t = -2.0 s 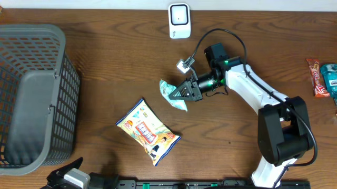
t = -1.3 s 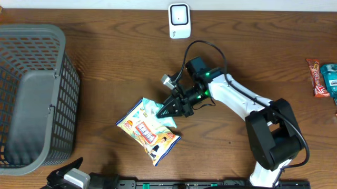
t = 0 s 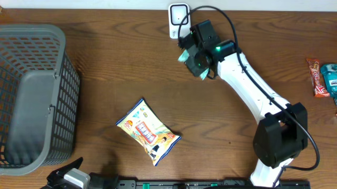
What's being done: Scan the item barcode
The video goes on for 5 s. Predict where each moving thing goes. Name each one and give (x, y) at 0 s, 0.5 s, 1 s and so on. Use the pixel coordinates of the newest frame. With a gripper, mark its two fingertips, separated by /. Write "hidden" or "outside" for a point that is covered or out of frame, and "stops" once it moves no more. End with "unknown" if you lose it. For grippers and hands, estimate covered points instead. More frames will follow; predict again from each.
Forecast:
small mint-green packet: (194, 65) (193, 45) (192, 26) (213, 28) (278, 59) (300, 76) (304, 79) stops
yellow snack bag: (148, 132) (148, 132) (148, 132) (148, 132) (148, 132) (148, 132) (148, 132) (148, 132) (149, 131) (155, 125) (166, 114)
robot's right gripper: (195, 60)/(195, 60) (195, 32)/(196, 31) (190, 17)/(190, 17) (209, 33)/(210, 33) (290, 61)/(291, 61) (297, 66)/(322, 72) (201, 64)/(220, 65) (144, 119)/(158, 104) (139, 141)/(155, 123) (154, 131)/(154, 130) (155, 112)/(155, 111)

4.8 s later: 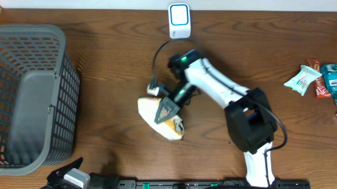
yellow snack bag: (161, 118) (172, 109) (187, 101) (185, 102) (183, 103) (182, 105) (182, 105) (184, 104) (186, 105) (190, 108) (189, 108)
robot's right gripper: (156, 122)/(157, 122) (161, 117)/(161, 117) (185, 95)/(186, 95) (181, 88)/(182, 88) (179, 84)/(180, 83) (180, 98)/(180, 98) (180, 75)/(180, 75) (167, 88)/(167, 88) (181, 95)/(181, 95) (182, 88)/(190, 86) (188, 112)/(188, 112)

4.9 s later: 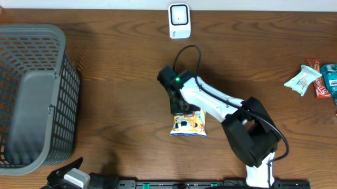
yellow snack bag: (189, 109) (189, 104) (189, 100) (189, 99) (190, 101) (191, 102) (192, 102) (193, 101) (194, 100) (185, 106) (170, 117)
robot's right gripper: (186, 112)/(186, 112) (185, 95)/(189, 92) (165, 101)/(172, 95) (185, 124)/(185, 124) (179, 111)/(197, 96) (186, 111)/(196, 90) (189, 110)/(198, 89) (192, 110)/(205, 90) (195, 107)/(205, 93) (189, 113)/(189, 112) (171, 126)/(171, 126)

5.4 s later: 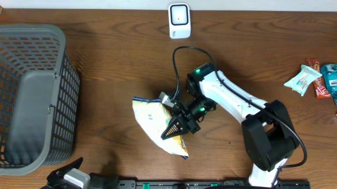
small mint-green packet: (303, 80) (303, 80) (303, 80) (303, 80) (303, 80) (303, 80) (303, 80) (307, 82) (318, 88) (325, 92) (326, 93)
yellow snack bag: (160, 125) (165, 114) (175, 88) (185, 63) (190, 42) (195, 21) (225, 37) (275, 59) (303, 70) (308, 73) (309, 73)
red candy bar: (318, 78) (318, 78) (318, 78) (318, 78) (318, 78) (318, 78) (318, 78) (320, 79) hidden (332, 85) (332, 85)
robot's right gripper: (162, 137)/(161, 137) (167, 143)/(166, 143) (185, 107)/(186, 107) (193, 64)/(194, 64) (193, 35)/(193, 35) (196, 27)/(196, 27) (221, 49)/(221, 49) (278, 66)/(278, 66) (294, 72)/(313, 77) (299, 26)/(331, 37) (316, 17)/outside

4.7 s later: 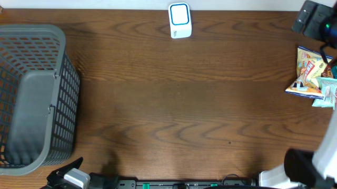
robot's right gripper: (303, 15)/outside (325, 26)/outside (329, 63)/outside (334, 118)/outside (305, 98)/outside (301, 106)/(333, 119) (291, 98)/(320, 109) (285, 98)/(311, 110) (273, 103)/(298, 116) stops

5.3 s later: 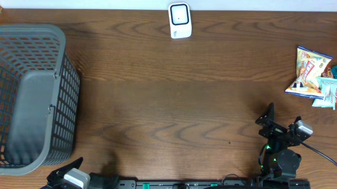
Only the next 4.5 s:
robot's left gripper: (83, 159)/(116, 175) (83, 149)/(117, 165) (88, 121)/(120, 128) (94, 106)/(123, 111) (90, 107)/(118, 108) stops
robot's right gripper: (273, 104)/(298, 116) (273, 104)/(298, 116) (273, 104)/(298, 116) (273, 104)/(298, 116) (273, 104)/(298, 116) (273, 104)/(298, 116) (273, 104)/(298, 116) (273, 104)/(298, 116) (273, 104)/(298, 116) (266, 105)/(297, 113)

